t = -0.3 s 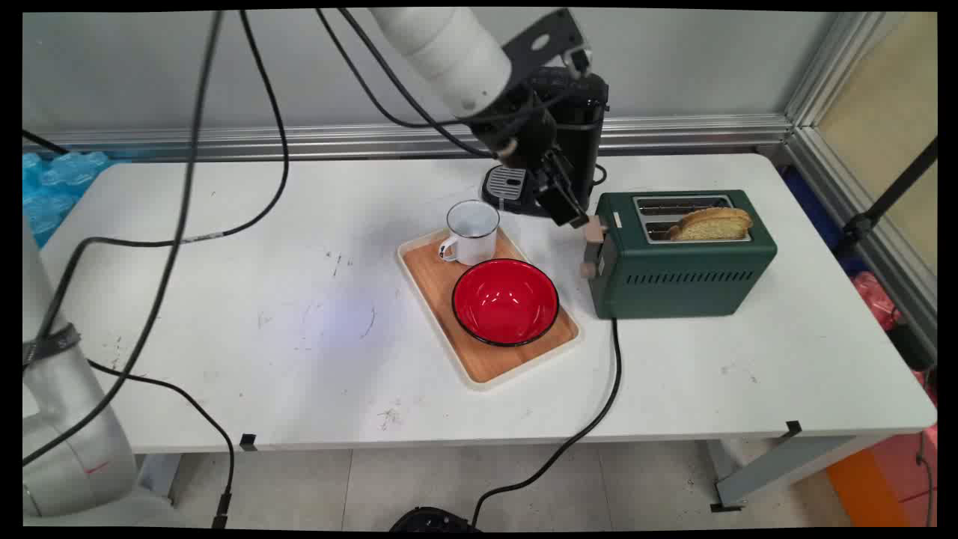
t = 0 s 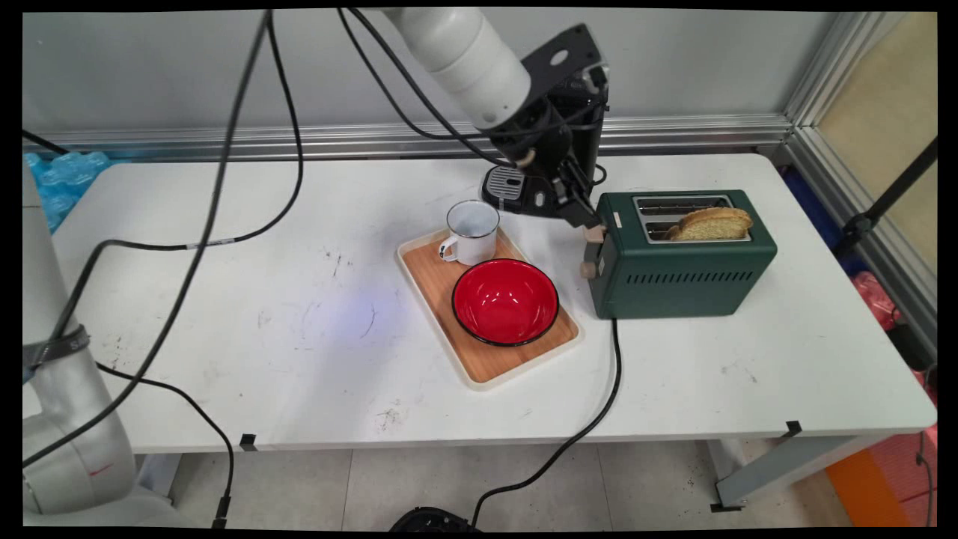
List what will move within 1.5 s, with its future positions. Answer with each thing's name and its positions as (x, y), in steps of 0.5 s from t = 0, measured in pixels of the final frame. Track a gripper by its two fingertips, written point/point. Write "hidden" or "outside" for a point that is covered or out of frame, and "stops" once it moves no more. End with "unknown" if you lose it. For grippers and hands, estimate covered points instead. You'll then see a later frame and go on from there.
beige toaster lever: (594, 229) (594, 230) (591, 242) (588, 255)
black robot gripper: (590, 228)/(597, 222) (594, 228)/(600, 222) (591, 240)/(597, 234) (587, 254)/(593, 248)

